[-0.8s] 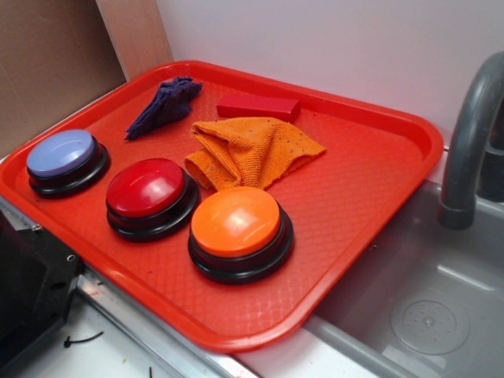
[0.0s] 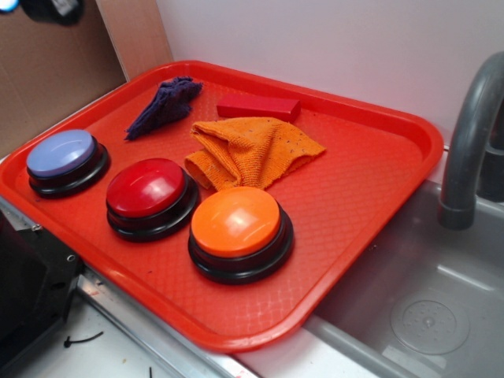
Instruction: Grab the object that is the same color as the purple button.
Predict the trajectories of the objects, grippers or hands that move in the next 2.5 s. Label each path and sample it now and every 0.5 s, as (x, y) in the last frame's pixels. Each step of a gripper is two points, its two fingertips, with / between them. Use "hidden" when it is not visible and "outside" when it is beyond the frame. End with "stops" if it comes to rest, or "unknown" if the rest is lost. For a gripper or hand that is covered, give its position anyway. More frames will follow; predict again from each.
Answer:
robot's right gripper: (17, 8)/(69, 17) (97, 76)/(156, 80) (124, 95)/(177, 103) (134, 107)/(183, 119) (138, 107)/(180, 117) (149, 117)/(169, 122)

